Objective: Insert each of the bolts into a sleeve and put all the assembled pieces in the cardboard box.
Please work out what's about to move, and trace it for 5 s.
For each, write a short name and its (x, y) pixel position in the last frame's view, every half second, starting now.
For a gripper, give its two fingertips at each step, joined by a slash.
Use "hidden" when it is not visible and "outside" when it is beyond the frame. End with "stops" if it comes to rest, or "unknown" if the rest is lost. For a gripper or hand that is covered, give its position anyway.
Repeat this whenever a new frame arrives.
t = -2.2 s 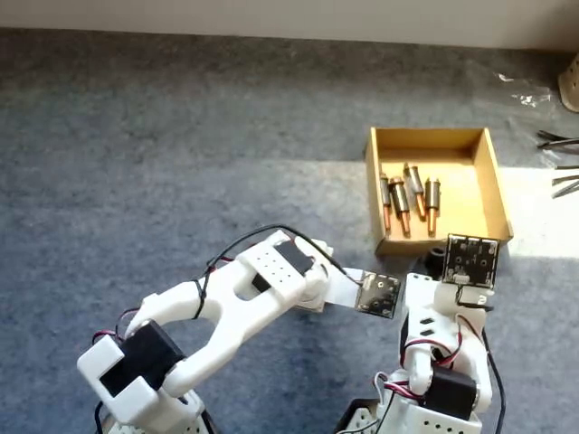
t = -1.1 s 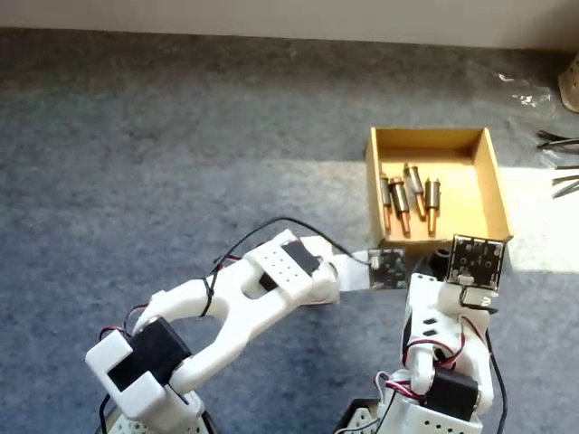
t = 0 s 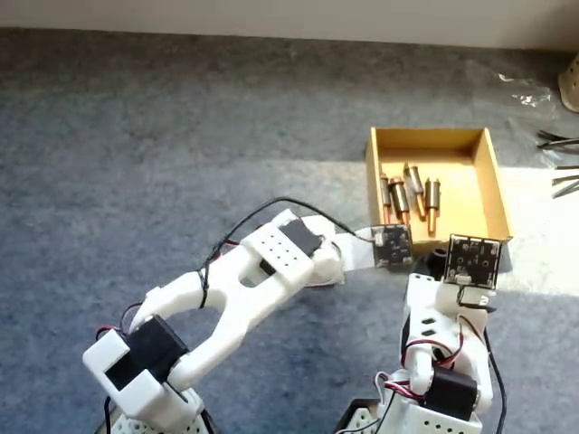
copper-colored bolt: hidden hidden hidden hidden hidden hidden hidden (236, 135) (246, 152) (261, 181) (268, 193)
black cylindrical sleeve: (437, 263) (437, 263) (437, 263) (437, 263) (437, 263) (416, 264) (362, 266) (321, 263) (301, 257) (289, 251) (282, 246)
left gripper: (311, 257)/(315, 278) (313, 258)/(317, 278) (315, 259)/(319, 279) (318, 260)/(321, 277) (309, 248)/(313, 258) (280, 212)/(289, 219) (256, 169)/(267, 176) (237, 134)/(255, 141) (239, 139)/(261, 146) (254, 166)/(276, 175) (260, 177)/(282, 187)
right gripper: (427, 259)/(448, 262) (427, 259)/(448, 262) (427, 259)/(448, 262) (427, 259)/(448, 262) (427, 259)/(448, 262) (405, 260)/(426, 262) (351, 265)/(373, 260) (309, 263)/(330, 252) (288, 257)/(308, 244) (277, 252)/(295, 238) (270, 248)/(288, 233)

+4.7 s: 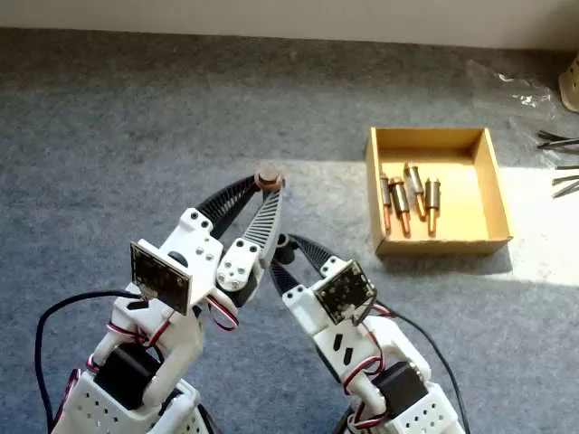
copper-colored bolt: (268, 193) (269, 193) (269, 192) (266, 191) (269, 196) (272, 202) (276, 206) (278, 203) (282, 207) (285, 214) (283, 219)
black cylindrical sleeve: (284, 249) (280, 244) (279, 239) (278, 237) (281, 238) (284, 239) stops
left gripper: (260, 177)/(281, 186) (261, 176)/(282, 187) (261, 175)/(282, 185) (258, 175)/(280, 184) (261, 180)/(283, 190) (264, 185)/(286, 195) (268, 189)/(289, 199) (271, 186)/(293, 197) (275, 190)/(296, 200) (278, 196)/(299, 205) (277, 197)/(299, 205)
right gripper: (272, 250)/(290, 236) (269, 246)/(286, 231) (267, 241)/(286, 225) (267, 239)/(285, 222) (270, 241)/(289, 225) (273, 243)/(293, 228) (276, 244)/(296, 230) (275, 242)/(295, 229) (275, 243)/(297, 232) (275, 244)/(300, 236) (275, 244)/(300, 236)

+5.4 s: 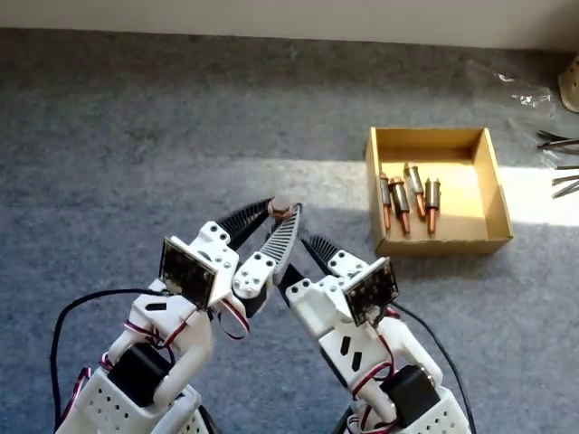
copper-colored bolt: (282, 223) (286, 223) (289, 223) (290, 231) (329, 227) (364, 209) (399, 188) (428, 176) (432, 198) (443, 192) (447, 192)
black cylindrical sleeve: (285, 240) (286, 239) (287, 238) (289, 235) (329, 229) (364, 208) (399, 183) (428, 168) (432, 187) (443, 181) (447, 181)
left gripper: (276, 198)/(299, 205) (280, 197)/(305, 207) (283, 196)/(311, 209) (282, 201)/(319, 224) (245, 189)/(256, 196) (245, 197)/(250, 201) (254, 209)/(258, 213) (260, 218)/(263, 222) (255, 216)/(260, 219) stops
right gripper: (275, 243)/(300, 236) (275, 238)/(304, 234) (275, 233)/(308, 233) (276, 231)/(305, 218) (316, 224)/(342, 217) (353, 205)/(377, 201) (390, 184)/(411, 181) (420, 171)/(439, 169) (423, 188)/(442, 187) (434, 183)/(453, 182) (438, 182)/(458, 181)

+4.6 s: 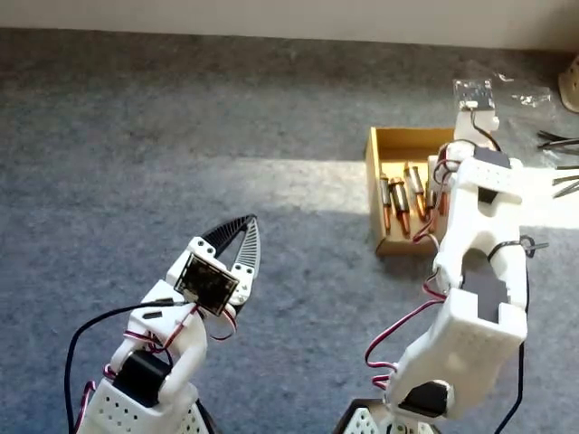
left gripper: (252, 215)/(256, 218) (252, 215)/(257, 218) (253, 215)/(258, 218) (252, 213)/(256, 216) (227, 198)/(230, 201) (163, 175)/(168, 176) (148, 177)/(153, 178) (133, 179)/(138, 180) (149, 184)/(154, 185) (139, 185)/(143, 186) (146, 195)/(150, 195)
right gripper: (436, 181)/(455, 180) (439, 182)/(459, 182) (441, 184)/(462, 183) (443, 185)/(465, 185) (438, 179)/(461, 179) (414, 158)/(433, 157) (399, 182)/(415, 180) (385, 206)/(397, 203) (380, 225)/(386, 224) (389, 234)/(396, 233) (397, 249)/(403, 248)

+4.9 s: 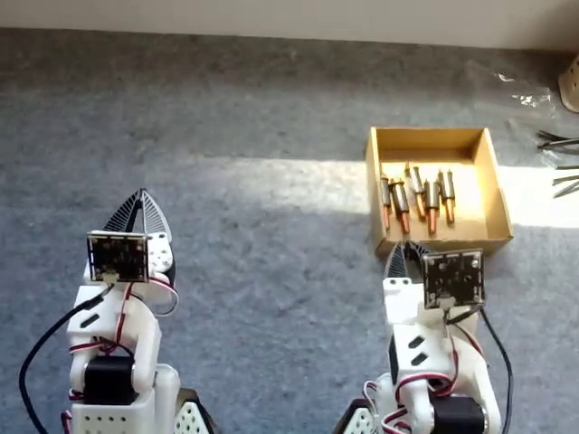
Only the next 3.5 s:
left gripper: (141, 189)/(146, 190) (164, 217)/(169, 218) (169, 246)/(174, 246) (161, 278)/(167, 279) (153, 299)/(159, 300) (153, 301)/(158, 301) (167, 302)/(172, 303) (167, 302)/(173, 303)
right gripper: (401, 242)/(407, 241) (381, 274)/(388, 273) (364, 288)/(370, 286) (361, 299)/(367, 298) (362, 307)/(368, 306) stops

